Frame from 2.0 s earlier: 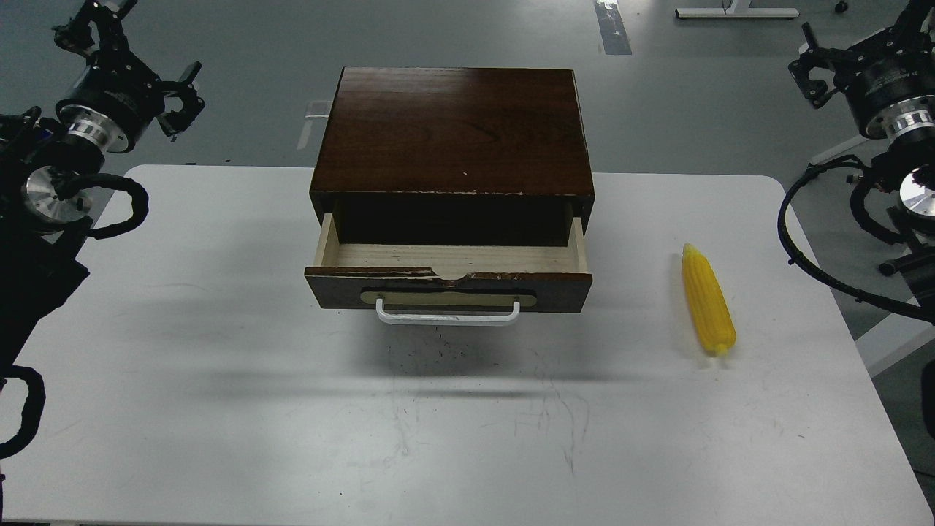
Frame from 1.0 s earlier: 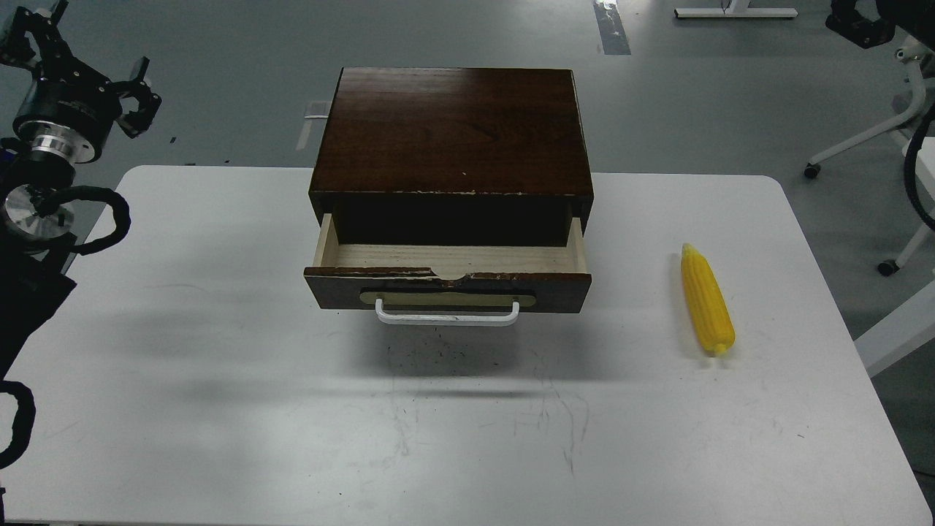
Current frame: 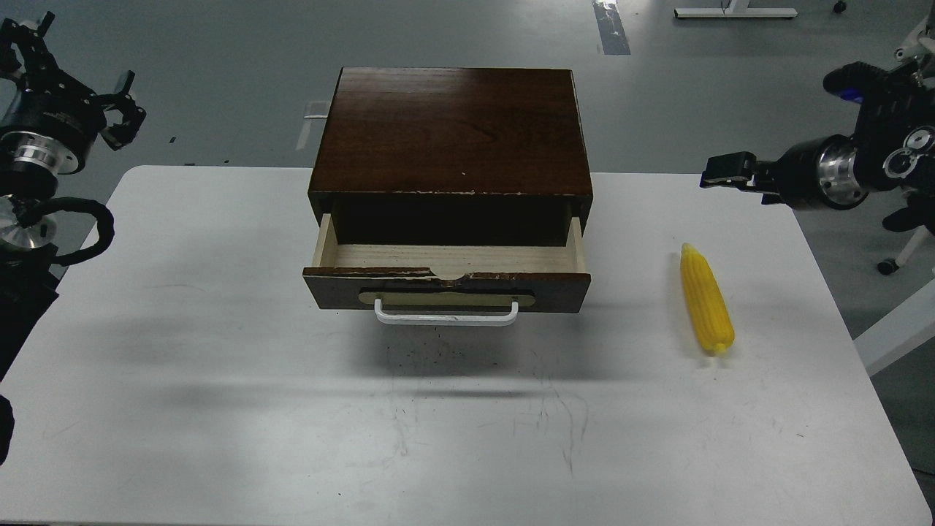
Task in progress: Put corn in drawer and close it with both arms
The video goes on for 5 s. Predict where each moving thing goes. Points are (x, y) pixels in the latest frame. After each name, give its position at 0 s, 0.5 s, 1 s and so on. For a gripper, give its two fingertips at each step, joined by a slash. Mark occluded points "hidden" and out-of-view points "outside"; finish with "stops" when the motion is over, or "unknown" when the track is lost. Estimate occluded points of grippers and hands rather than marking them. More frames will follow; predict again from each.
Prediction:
yellow corn cob: (707, 300) (707, 300) (709, 297) (715, 185) (641, 79) (472, 145) (460, 222) (465, 243) (490, 251) stops
robot's left gripper: (38, 16)/(116, 67) (30, 31)/(107, 81) (23, 42)/(100, 91) outside/(62, 98) outside/(68, 106) outside/(37, 100) outside/(22, 100) outside/(22, 109) outside/(19, 109) outside/(11, 100) outside/(31, 81)
robot's right gripper: (704, 187)/(760, 204) (688, 274)/(743, 287) (684, 303)/(707, 308) (715, 241)/(725, 243) (639, 30)/(648, 27) (487, 156)/(490, 146) (477, 242)/(478, 231) (485, 272)/(489, 228) (487, 272)/(492, 222) (416, 166)/(453, 95) outside

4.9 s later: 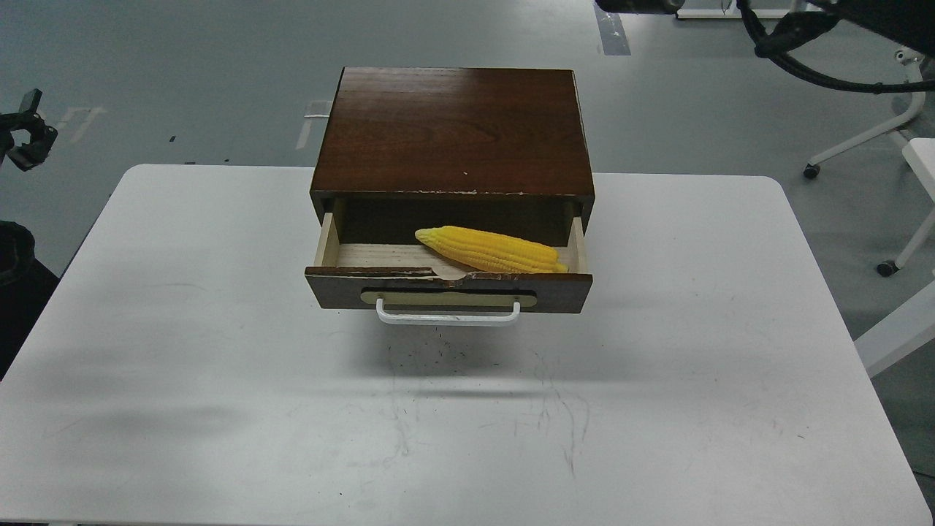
robot's left gripper: outside/(23, 85) (4, 11)/(85, 64) (79, 19)/(151, 69) outside/(79, 1) outside (453, 82)/(453, 82) (467, 310)/(467, 310) (422, 359)/(422, 359) (406, 336)/(406, 336) (404, 324)/(404, 324) (396, 307)/(396, 307)
robot's right gripper: outside outside outside (884, 2)/(796, 41) (899, 19)/(811, 55) (921, 36)/(833, 71) (927, 45)/(839, 79) outside/(847, 83) stops

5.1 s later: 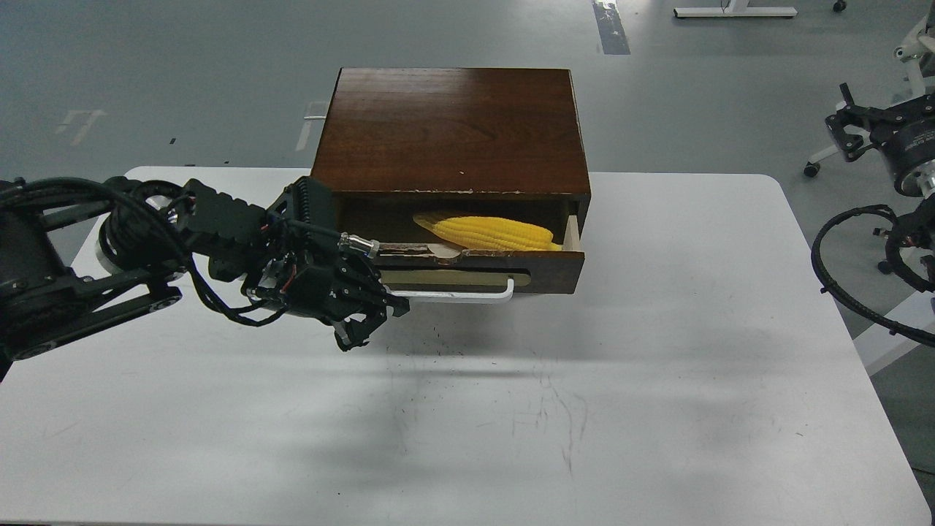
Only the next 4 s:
wooden drawer with white handle: (447, 251) (447, 235) (449, 222) (450, 213) stops
robot's left gripper: (393, 300)/(393, 300) (389, 278)/(389, 278) (387, 261)/(387, 261) (385, 248)/(385, 248) (414, 238)/(411, 234) (442, 108)/(412, 121) outside outside/(93, 26) (51, 47)/(130, 91)
robot's right gripper: outside/(850, 85) outside/(852, 84) outside/(859, 85) outside/(858, 88) outside/(857, 88) outside/(859, 86) outside/(855, 60) (929, 5)/(838, 44) (933, 22)/(843, 57)

